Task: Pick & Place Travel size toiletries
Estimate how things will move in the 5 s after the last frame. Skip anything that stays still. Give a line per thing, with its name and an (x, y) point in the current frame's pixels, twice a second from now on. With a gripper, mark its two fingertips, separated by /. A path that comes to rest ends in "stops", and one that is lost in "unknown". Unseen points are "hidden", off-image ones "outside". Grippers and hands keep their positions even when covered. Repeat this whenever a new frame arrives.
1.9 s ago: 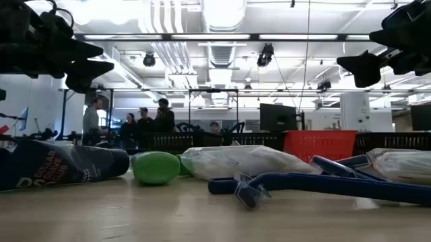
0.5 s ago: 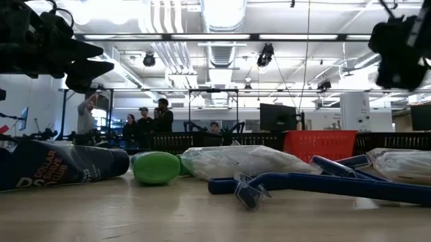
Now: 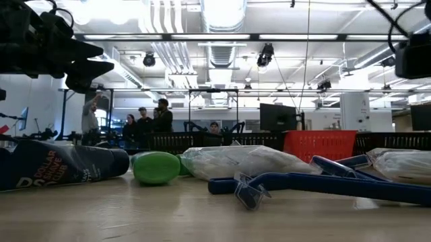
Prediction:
green travel bottle: hidden hidden hidden hidden hidden hidden hidden hidden hidden (424, 71) (410, 89)
robot's right gripper: outside outside outside outside outside outside outside outside outside outside (387, 97)/(400, 103)

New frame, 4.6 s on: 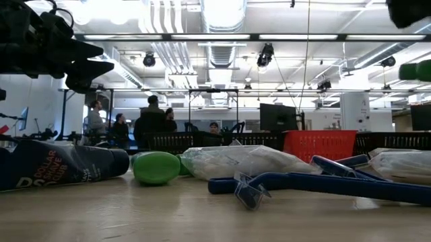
green travel bottle: (424, 71) (407, 94) (389, 117) hidden hidden hidden hidden hidden hidden hidden hidden
robot's right gripper: outside (374, 97)/(386, 102) (366, 121)/(381, 123) (366, 132)/(388, 132) (344, 99)/(366, 106) (360, 96)/(385, 116) (377, 126)/(396, 134) (426, 125)/(430, 124) outside (390, 162)/(392, 165) (400, 170)/(399, 171)

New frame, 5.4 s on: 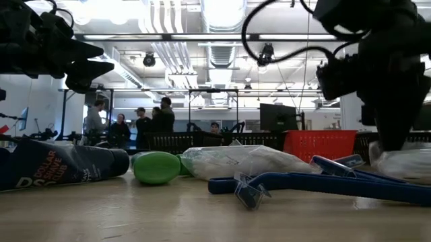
clear vanity pack bag: (408, 161) (374, 114) (325, 78) (288, 70) (276, 60) (258, 48) (239, 40) (221, 34) (222, 21) (220, 5) (215, 1)
robot's left gripper: (113, 74)/(103, 61) (113, 74)/(103, 61) (113, 74)/(103, 61) (113, 74)/(103, 61) (113, 72)/(104, 60) (114, 44)/(106, 18) (116, 51)/(114, 29) (143, 39)/(144, 36) (178, 27)/(177, 44) (201, 19)/(199, 38) outside/(206, 6)
robot's right gripper: (391, 155)/(391, 155) (349, 79)/(349, 79) (310, 52)/(310, 52) (283, 47)/(283, 47) (269, 37)/(269, 37) (252, 29)/(252, 29) (233, 25)/(233, 25) (220, 22)/(220, 22) (221, 14)/(221, 14) outside outside

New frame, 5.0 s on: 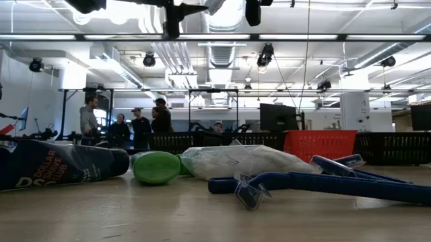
clear vanity pack bag: (215, 1) (212, 0) hidden hidden (211, 1) (213, 5) (213, 6) (215, 13) (212, 32) (200, 54) (194, 87)
robot's left gripper: outside/(206, 6) outside/(207, 11) outside/(210, 4) outside outside outside outside/(210, 2) (208, 9)/(208, 10) (206, 24)/(206, 25) (198, 46)/(197, 46) (187, 74)/(187, 73)
robot's right gripper: outside outside outside outside outside (217, 0)/(217, 0) outside (219, 12)/(219, 12) (239, 29)/(247, 41) (246, 26)/(260, 44) (247, 31)/(259, 46)

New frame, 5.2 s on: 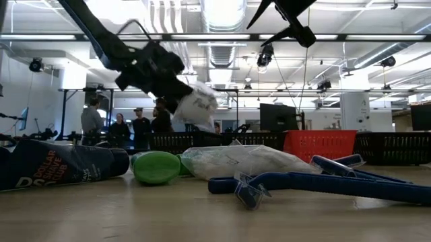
clear vanity pack bag: (196, 108) (201, 122) (202, 129) (202, 133) (198, 132) (191, 128) (199, 135) stops
robot's left gripper: (194, 93)/(193, 92) (197, 113)/(197, 113) (196, 124)/(195, 123) (194, 127)/(194, 125) (189, 130)/(188, 127) (175, 137)/(175, 137) (175, 123)/(174, 122) (149, 124)/(146, 121) (115, 109)/(105, 101) (78, 132)/(70, 124) (23, 153)/(16, 146)
robot's right gripper: (247, 31)/(259, 46) (246, 29)/(260, 46) (246, 30)/(259, 46) (247, 35)/(262, 52) (247, 37)/(264, 56) (247, 38)/(263, 56) (247, 37)/(263, 56) (246, 37)/(265, 58) (248, 42)/(270, 66) (258, 57)/(280, 80) (253, 56)/(277, 82)

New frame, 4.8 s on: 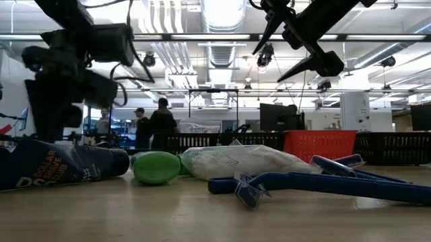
clear vanity pack bag: hidden hidden hidden hidden hidden (62, 104) (118, 58) (145, 9) hidden hidden hidden
clear vanity pack bag: hidden hidden hidden hidden hidden (101, 143) (111, 158) stops
green travel bottle: (156, 167) (155, 167) (154, 167) (154, 167) (153, 167) (147, 167) stops
robot's left gripper: (43, 147)/(39, 139) (32, 157)/(28, 149) (11, 173)/(12, 161) (25, 165)/(25, 163) (21, 138)/(21, 138) (75, 75)/(75, 75) (120, 28)/(120, 28) outside outside outside outside
robot's right gripper: (253, 56)/(277, 82) (253, 56)/(277, 83) (254, 58)/(276, 82) (255, 60)/(276, 82) (254, 59)/(276, 83) (244, 41)/(261, 68) (235, 35)/(249, 62) (207, 3)/(213, 34) outside/(205, 5) outside outside

